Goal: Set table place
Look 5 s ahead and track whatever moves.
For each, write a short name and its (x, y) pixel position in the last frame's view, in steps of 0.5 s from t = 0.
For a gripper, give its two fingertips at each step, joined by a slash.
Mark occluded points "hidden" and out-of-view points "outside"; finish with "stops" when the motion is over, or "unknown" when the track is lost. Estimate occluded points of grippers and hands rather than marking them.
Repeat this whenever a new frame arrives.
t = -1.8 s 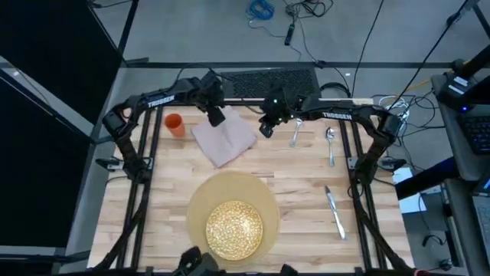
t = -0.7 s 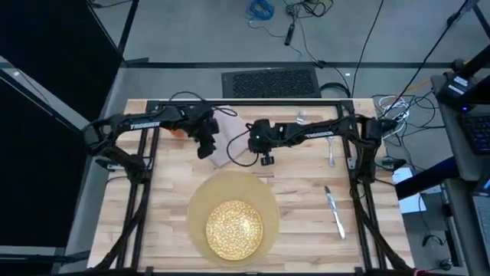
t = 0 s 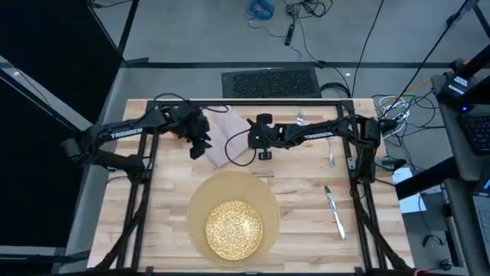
left gripper: (212, 146)/(211, 139) (217, 146)/(217, 138) (221, 143)/(220, 135) (224, 149)/(222, 141) stops
right gripper: (248, 133)/(247, 119) (247, 131)/(246, 117) (245, 129)/(246, 113) (244, 134)/(243, 118) (247, 137)/(245, 122) (248, 137)/(246, 121) (248, 135)/(245, 121) (247, 133)/(245, 120) (246, 128)/(244, 117) (244, 130)/(241, 119) (243, 138)/(238, 124)

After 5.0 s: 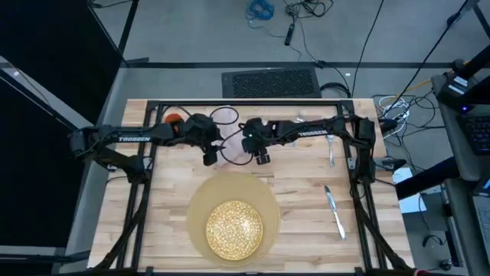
left gripper: (226, 148)/(224, 140) (226, 148)/(224, 140) (225, 148)/(224, 140) (225, 148)/(224, 140) (224, 148)/(223, 140) (224, 147)/(222, 139) (220, 144)/(218, 136) (213, 140)/(212, 132) (207, 138)/(207, 129) stops
right gripper: (243, 138)/(238, 124) (244, 136)/(239, 122) (245, 133)/(241, 119) (239, 123)/(236, 112) (242, 122)/(239, 112) (244, 123)/(242, 110) (240, 128)/(239, 115) (234, 137)/(231, 125) (229, 145)/(226, 133) stops

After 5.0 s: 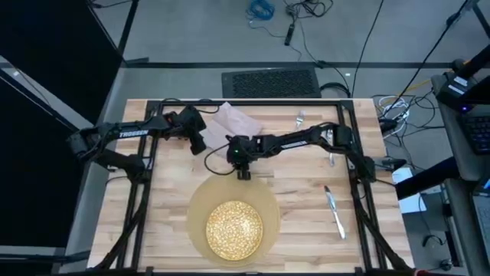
pale pink cloth napkin: (231, 131) (232, 130) (234, 130) (234, 130) (235, 130) (234, 129) (231, 129) (230, 132) (229, 138) (228, 143) (231, 146)
left gripper: (204, 136)/(204, 128) (204, 137)/(204, 129) (207, 143)/(207, 134) (209, 143)/(209, 134) (211, 143)/(211, 134) (213, 140)/(213, 133) (216, 134)/(216, 131) (216, 132)/(216, 130) stops
right gripper: (228, 148)/(226, 136) (229, 138)/(227, 130) (230, 134)/(229, 130) (230, 134)/(228, 131) (229, 134)/(228, 131) (231, 131)/(229, 127) (235, 122)/(235, 118) (238, 119)/(237, 115) (239, 119)/(238, 116) (239, 120)/(239, 116) (236, 140)/(241, 134)

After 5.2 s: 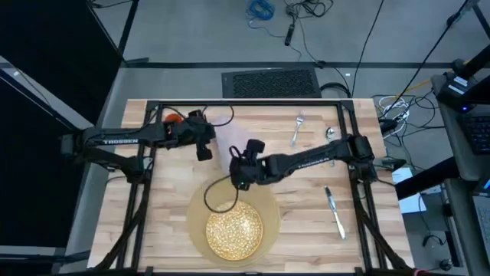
pale pink cloth napkin: (232, 146) (238, 150) (232, 152) (230, 153) (229, 154) (228, 155) (224, 158) (219, 159) stops
left gripper: (216, 128)/(215, 126) (224, 133)/(224, 131) (226, 133)/(225, 131) (226, 133)/(226, 131) (227, 133)/(226, 130) (226, 134)/(225, 131) (213, 141)/(212, 139) (200, 149)/(200, 147) stops
right gripper: (234, 150)/(243, 143) (239, 183)/(249, 176) (240, 198)/(246, 190) (242, 195)/(247, 187) (244, 188)/(248, 181) (244, 184)/(248, 177) (239, 185)/(247, 176) (234, 182)/(245, 172) (228, 162)/(234, 153) (226, 148)/(224, 134) (229, 140)/(229, 128)

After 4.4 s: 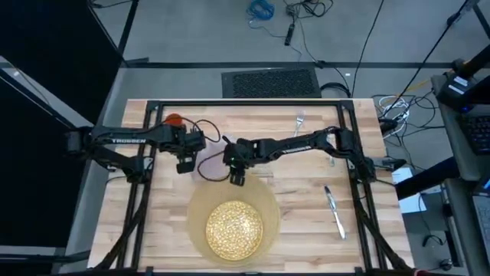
pale pink cloth napkin: (217, 159) (218, 157) (220, 155) (222, 156) (223, 157) (225, 155) stops
right gripper: (225, 150)/(223, 136) (228, 142)/(228, 129) (231, 134)/(232, 123) (235, 131)/(237, 121) (233, 134)/(233, 124) (221, 151)/(221, 138) (216, 168)/(217, 154) stops

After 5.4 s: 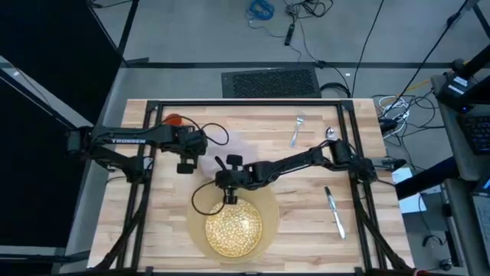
pale pink cloth napkin: (228, 155) (234, 159) (234, 150) (237, 133) (235, 144) (234, 155) (234, 159) (235, 159) stops
left gripper: (202, 150)/(202, 148) (209, 150)/(209, 147) (217, 145)/(217, 143) (221, 118)/(220, 116) (219, 131)/(219, 129) (217, 144)/(217, 142) (217, 150)/(217, 148) (218, 151)/(218, 149) (219, 152)/(219, 149) (220, 151)/(220, 149) (221, 148)/(221, 144)
right gripper: (214, 169)/(215, 156) (227, 170)/(230, 165) (241, 147)/(244, 144) (260, 98)/(266, 96) (259, 115)/(264, 113) (258, 132)/(262, 130) (258, 140)/(261, 137) (257, 141)/(260, 139) (256, 142)/(259, 140) (256, 142)/(259, 139) (256, 141)/(260, 136)

